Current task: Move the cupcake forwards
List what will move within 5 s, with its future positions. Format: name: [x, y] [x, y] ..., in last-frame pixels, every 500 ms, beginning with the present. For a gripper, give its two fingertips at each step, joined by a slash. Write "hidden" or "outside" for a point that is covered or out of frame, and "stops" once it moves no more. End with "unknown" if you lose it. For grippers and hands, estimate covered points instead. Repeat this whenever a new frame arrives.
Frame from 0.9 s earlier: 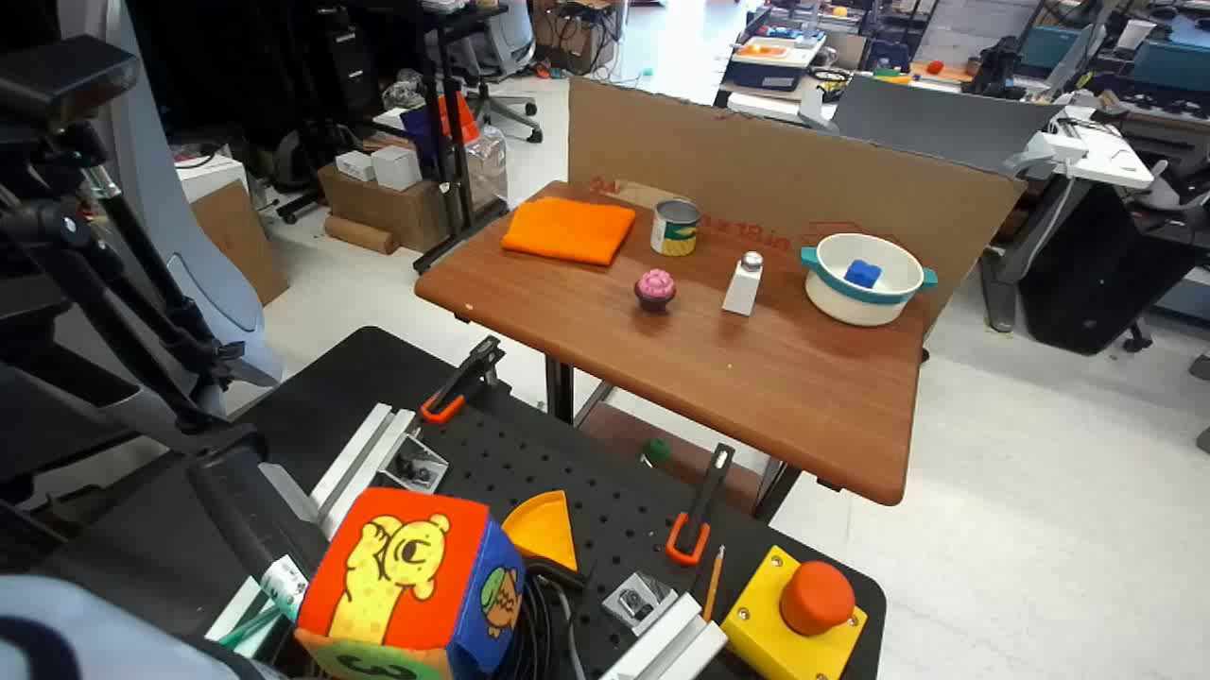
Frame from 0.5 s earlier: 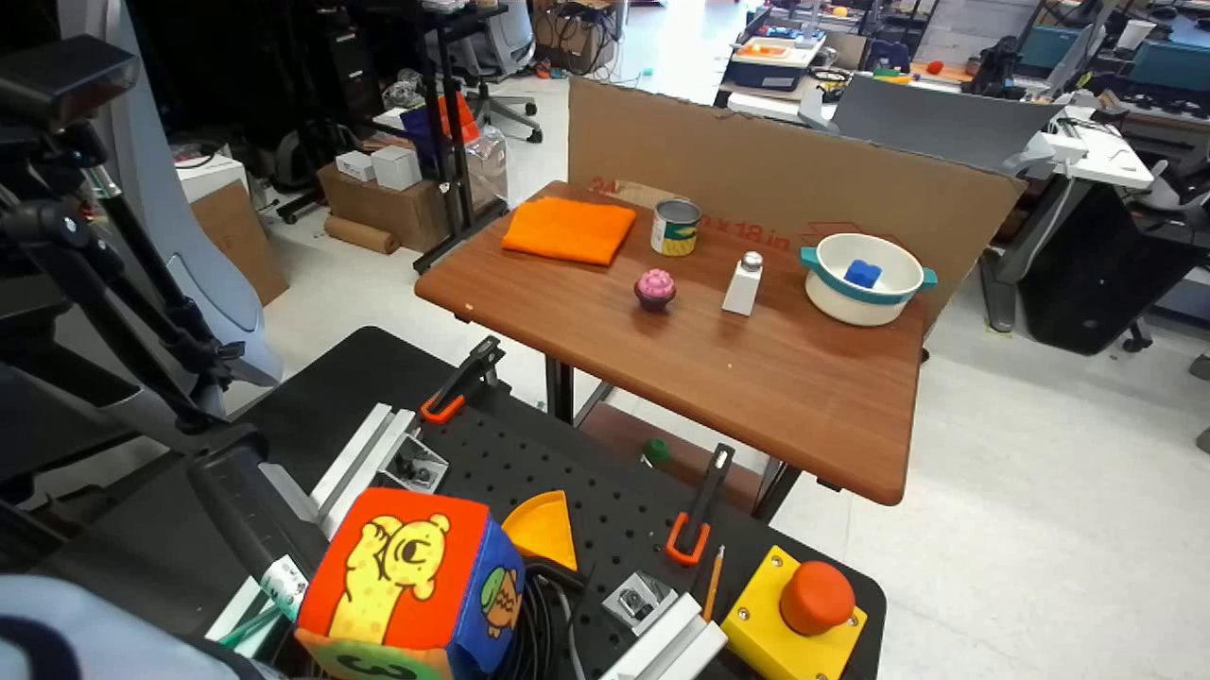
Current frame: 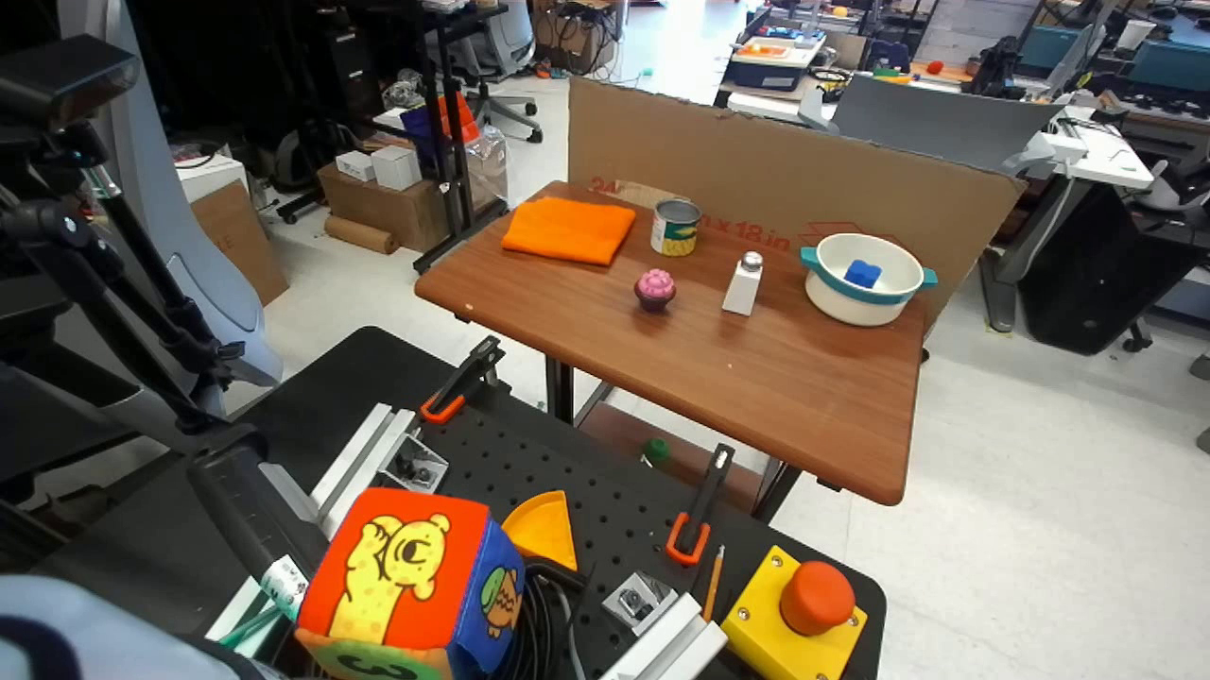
pink cupcake: [654, 289] [654, 289] [654, 289] [654, 289] [654, 289] [654, 289] [654, 289] [612, 292] [546, 300] [535, 308] [558, 315]
gripper: outside [922, 54]/[766, 45] [806, 207]/[712, 182] [729, 251]/[653, 221] [699, 277]/[630, 250] [693, 293]/[630, 268] [672, 300]/[635, 285] [629, 301]/[592, 287] [568, 309]/[529, 297] [563, 321]/[511, 305] [617, 324]/[549, 297]

